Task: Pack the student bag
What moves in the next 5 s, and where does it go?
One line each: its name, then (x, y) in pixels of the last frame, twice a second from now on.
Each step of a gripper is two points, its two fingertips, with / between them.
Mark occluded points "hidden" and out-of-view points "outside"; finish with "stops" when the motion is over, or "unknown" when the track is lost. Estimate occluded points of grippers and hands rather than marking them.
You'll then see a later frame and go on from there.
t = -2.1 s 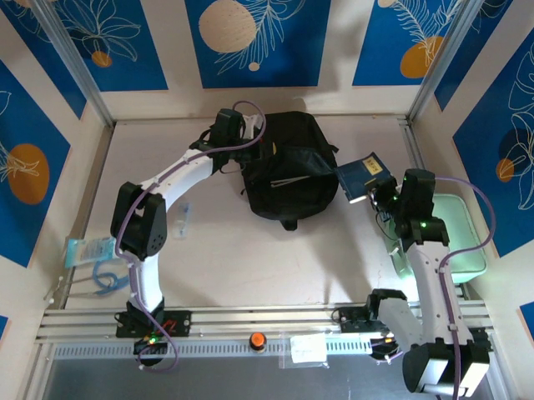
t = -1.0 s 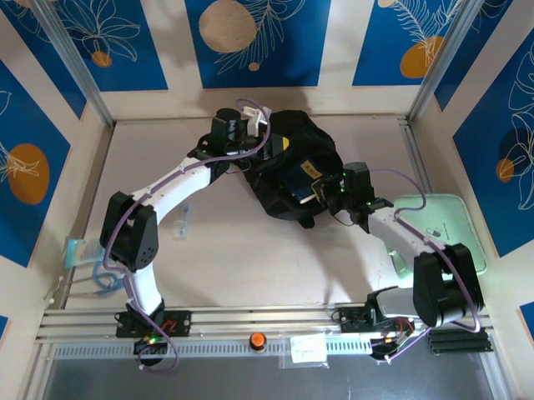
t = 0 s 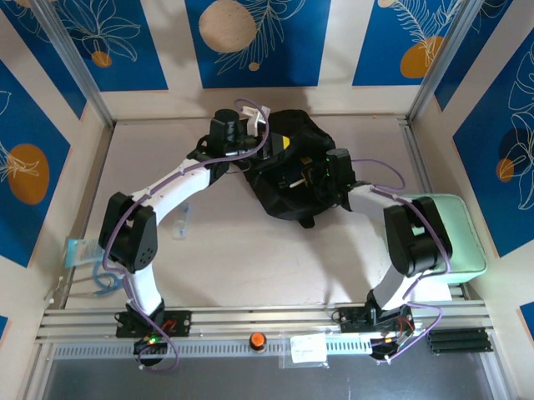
black backpack: (292, 165) (292, 165) (292, 165) (292, 165) (291, 165) (290, 165) (290, 165) (291, 165) (291, 165) (284, 166) (278, 167)
robot's left gripper: (289, 142)/(289, 142) (288, 143)/(288, 143) (288, 145)/(288, 145) (288, 145)/(288, 145) (277, 161)/(287, 160) (238, 173)/(248, 167) (244, 168)/(249, 165) (244, 171)/(250, 167) (248, 167)/(249, 165) (243, 166)/(243, 166) (239, 167)/(239, 167)
robot's right gripper: (305, 174)/(306, 176) (298, 169)/(303, 181) (300, 177)/(302, 182) (304, 178)/(309, 187) (345, 168)/(356, 184) (337, 171)/(350, 187) (331, 180)/(344, 194) (328, 189)/(341, 204) (324, 195)/(335, 208) (321, 199)/(326, 204) (324, 177)/(337, 186)

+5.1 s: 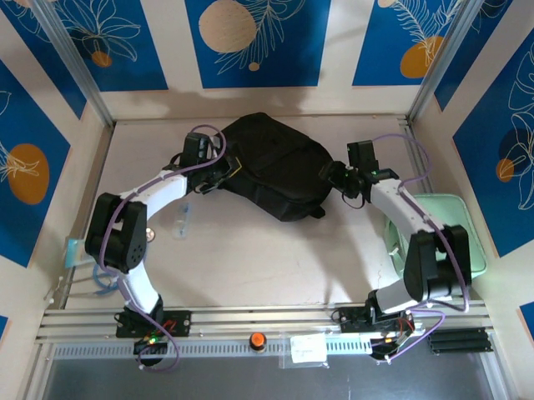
black backpack: (276, 167) (277, 167) (278, 167) (278, 167) (279, 167) (279, 167) (280, 167) (280, 167) (280, 164) (265, 161) (257, 159)
robot's left gripper: (240, 166)/(240, 166) (242, 164)/(242, 164) (242, 165)/(242, 165) (243, 164)/(243, 164) (243, 164)/(243, 164) (242, 167)/(242, 167) (241, 169)/(241, 169) (239, 171)/(239, 171) (238, 171)/(241, 169) (219, 184)/(230, 175) (229, 206)/(237, 193)
robot's right gripper: (326, 175)/(340, 185) (283, 194)/(298, 200) (267, 189)/(279, 196) (267, 184)/(275, 189) (273, 186)/(274, 186) (287, 199)/(288, 199) (301, 203)/(301, 203) (317, 209)/(317, 209) (322, 201)/(322, 201) (281, 190)/(281, 190) (251, 195)/(251, 195)

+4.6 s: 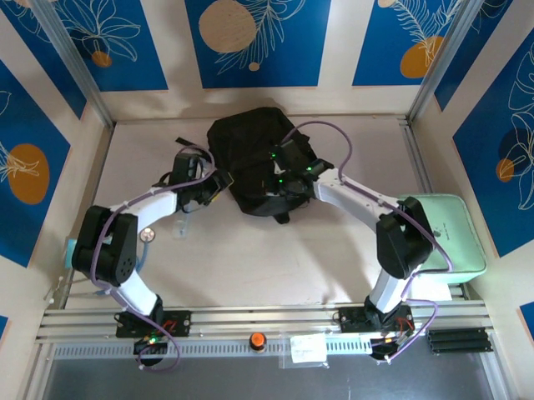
robot's left gripper: (219, 192)/(230, 182) (230, 204)/(238, 191) (236, 194)/(240, 186) (237, 196)/(238, 195) (236, 195)/(236, 195) (236, 195)/(236, 195) (235, 186)/(235, 185) (203, 188)/(214, 180) (215, 206)/(223, 194) (224, 202)/(227, 197) (225, 199)/(226, 198)
robot's right gripper: (269, 188)/(269, 188) (251, 196)/(251, 196) (251, 199)/(251, 199) (254, 203)/(254, 203) (284, 202)/(284, 202) (306, 198)/(306, 198) (287, 211)/(287, 211) (255, 207)/(255, 207) (251, 206)/(251, 206) (251, 206)/(251, 206) (282, 209)/(282, 209)

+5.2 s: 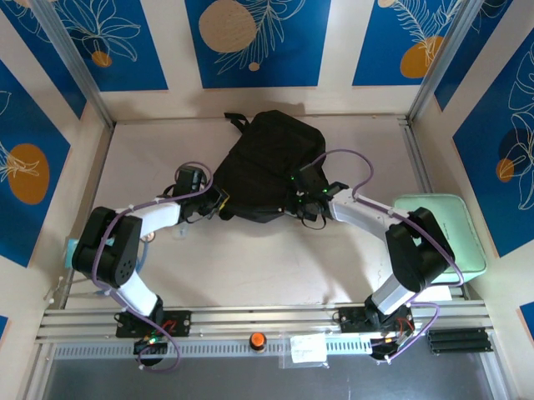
black backpack: (270, 167) (268, 168) (269, 172) (270, 178) (270, 178) (260, 195) (258, 198) stops
robot's left gripper: (225, 200)/(226, 199) (225, 201)/(225, 200) (226, 214)/(228, 212) (214, 200)/(229, 196) (243, 200)/(258, 198) (232, 226)/(247, 224) (242, 181)/(262, 181) (266, 181)/(278, 184) (271, 189)/(280, 192) (274, 189)/(274, 189) (266, 181)/(266, 181)
robot's right gripper: (290, 210)/(290, 210) (303, 197)/(303, 197) (311, 194)/(311, 194) (311, 185)/(328, 193) (311, 177)/(323, 184) (300, 199)/(311, 204) (303, 186)/(317, 194) (306, 184)/(320, 193) (305, 188)/(319, 197) (303, 199)/(312, 205) (305, 200)/(309, 203)

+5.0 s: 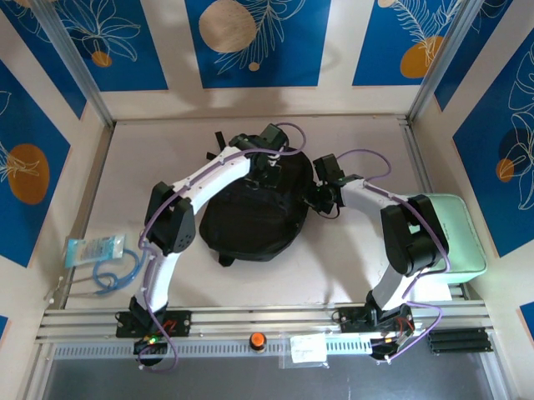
black backpack: (257, 198) (259, 193) (260, 191) (261, 192) (267, 193) (276, 194) stops
small clear plastic case: hidden (182, 220) (182, 220) (182, 220) (182, 220) (183, 220) (188, 211) (199, 191) (212, 185) (225, 180) (262, 179)
robot's left gripper: (266, 181)/(266, 181) (229, 177)/(229, 177) (220, 176)/(221, 176) (190, 182)/(212, 178) (174, 205)/(198, 200) (173, 217)/(194, 215) (179, 215)/(190, 214) (193, 188)/(201, 184) (224, 175)/(229, 169) (227, 176)/(231, 169) (222, 177)/(234, 165)
robot's right gripper: (305, 200)/(309, 203) (308, 192)/(308, 192) (303, 173)/(309, 175) (282, 196)/(296, 201) (297, 206)/(311, 213) (304, 192)/(322, 202) (303, 190)/(321, 199) (266, 201)/(284, 204) (226, 199)/(243, 197) (231, 189)/(238, 188) (256, 189)/(260, 189)

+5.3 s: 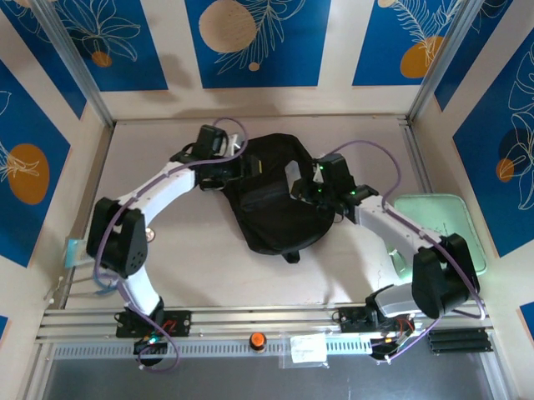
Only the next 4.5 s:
small clear plastic case: (294, 180) (313, 201) (312, 185) (297, 183) (291, 186) (290, 193) (291, 198) (291, 198) (291, 198) (287, 189)
robot's left gripper: (243, 173)/(258, 170) (257, 188)/(267, 189) (269, 193)/(271, 194) (273, 192)/(275, 193) (276, 195)/(277, 196) (274, 194)/(279, 196) (266, 183)/(276, 188) (266, 190)/(277, 196) (266, 189)/(268, 190) (269, 184)/(270, 184)
robot's right gripper: (293, 190)/(297, 191) (312, 208)/(316, 210) (310, 191)/(313, 194) (299, 189)/(301, 192) (288, 186)/(290, 189) (293, 200)/(296, 203) (294, 204)/(297, 206) (295, 204)/(297, 207) (295, 204)/(298, 207) (290, 195)/(292, 197)

